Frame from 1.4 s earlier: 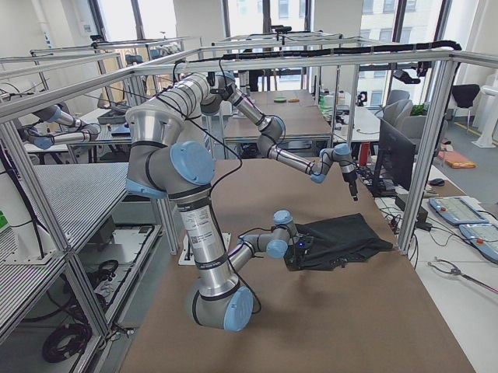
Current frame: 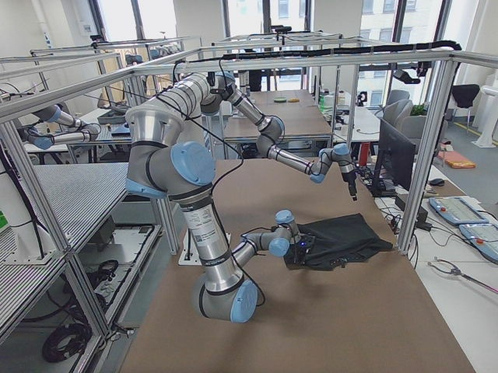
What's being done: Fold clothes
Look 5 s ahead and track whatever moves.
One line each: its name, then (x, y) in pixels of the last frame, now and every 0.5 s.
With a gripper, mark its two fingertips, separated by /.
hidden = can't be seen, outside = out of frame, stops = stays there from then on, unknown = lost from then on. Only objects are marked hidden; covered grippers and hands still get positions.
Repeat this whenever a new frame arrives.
black garment: (335, 243) (328, 245) (321, 247) (314, 249) (314, 249) (314, 249) (314, 249) (314, 249) (314, 249) (312, 250) (310, 252)
left gripper: (300, 266)/(302, 264) (289, 264)/(292, 262) (279, 262)/(281, 261) (269, 260)/(271, 259) (265, 259)/(268, 257) (263, 258)/(266, 256) (263, 259)/(266, 257) (264, 259)/(267, 258) (265, 258)/(268, 256) (263, 258)/(266, 256) (260, 260)/(263, 259)

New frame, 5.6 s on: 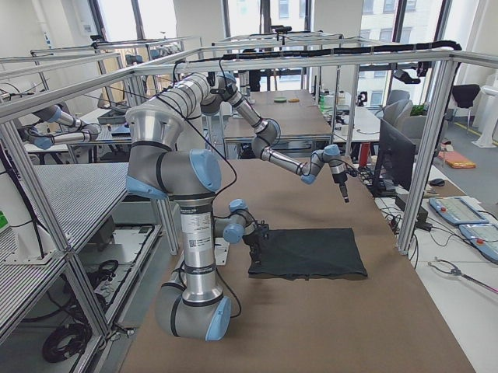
left gripper: (256, 263)/(259, 262) (263, 252)/(269, 250) (266, 249)/(273, 247) (267, 247)/(274, 246) (268, 246)/(275, 246) (268, 246)/(275, 246) (267, 248)/(274, 247) (265, 254)/(272, 254) (263, 260)/(270, 261) (260, 264)/(267, 266) (256, 266)/(262, 267)
right gripper: (345, 202)/(349, 201) (312, 202)/(315, 202) (285, 205)/(290, 205) (272, 213)/(278, 213) (263, 217)/(269, 217) (258, 218)/(264, 218) (254, 218)/(261, 218) (254, 219)/(260, 219) (254, 219)/(260, 219) (254, 220)/(260, 220) (255, 223)/(260, 223)

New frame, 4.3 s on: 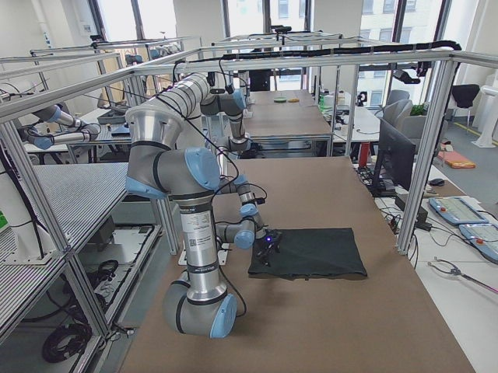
left gripper: (262, 263)/(269, 265) (258, 265)/(264, 267) (253, 267)/(259, 268) (249, 269)/(253, 270) (248, 262)/(252, 264) (248, 255)/(251, 256) (252, 248)/(255, 249) (269, 239)/(272, 240) (288, 236)/(292, 237) (311, 242)/(314, 243) (326, 247)/(329, 248)
right gripper: (254, 219)/(260, 219) (254, 222)/(260, 222) (255, 225)/(259, 224) (256, 227)/(259, 227) (255, 224)/(258, 223) (254, 220)/(257, 219) (259, 214)/(263, 213) (283, 204)/(286, 203) (305, 200)/(308, 199) (322, 206)/(325, 205) (337, 211)/(340, 209)

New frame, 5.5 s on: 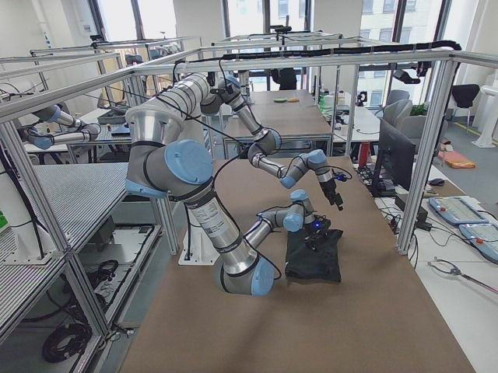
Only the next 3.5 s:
left gripper: (310, 248)/(317, 250) (319, 255)/(326, 257) (329, 262)/(335, 263) (338, 264)/(344, 265) (347, 266)/(354, 266) (367, 310)/(372, 309) outside outside
right gripper: (338, 211)/(342, 208) (339, 211)/(342, 208) (339, 211)/(342, 208) (339, 207)/(342, 205) (339, 203)/(342, 201) (330, 183)/(333, 182) (319, 163)/(322, 162) (307, 143)/(310, 142)

